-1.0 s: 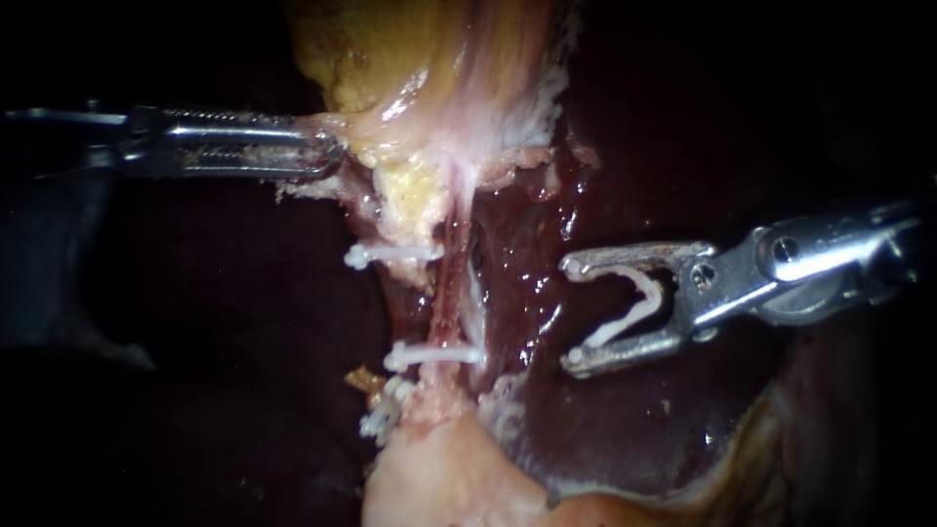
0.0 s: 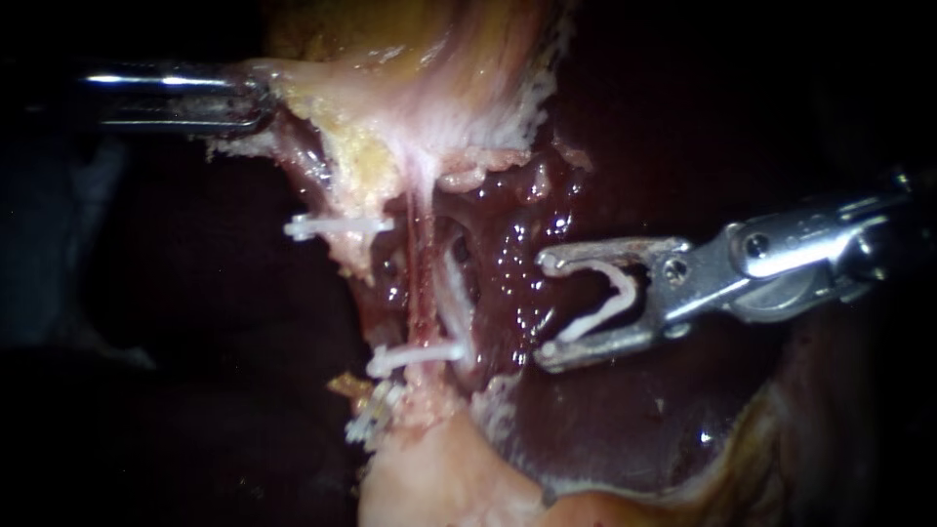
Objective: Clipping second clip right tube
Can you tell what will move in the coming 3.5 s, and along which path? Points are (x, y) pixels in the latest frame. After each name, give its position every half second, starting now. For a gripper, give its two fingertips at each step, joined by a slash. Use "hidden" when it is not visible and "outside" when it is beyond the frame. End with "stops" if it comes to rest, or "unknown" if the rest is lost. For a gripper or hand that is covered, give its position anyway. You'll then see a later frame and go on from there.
white surgical clip: (599, 300) (533, 287) (476, 306) (430, 327) (409, 352) (409, 401) (403, 400) (394, 400)
thin reddish tube: (423, 274) (423, 274) (423, 274) (420, 274) (407, 281) (406, 303) stops
right gripper: (540, 259)/(539, 357) (485, 249)/(474, 340) (438, 269)/(414, 357) (383, 298)/(367, 379) (354, 325)/(344, 405) (345, 375)/(343, 461) (340, 382)/(344, 445) (334, 389)/(335, 414)

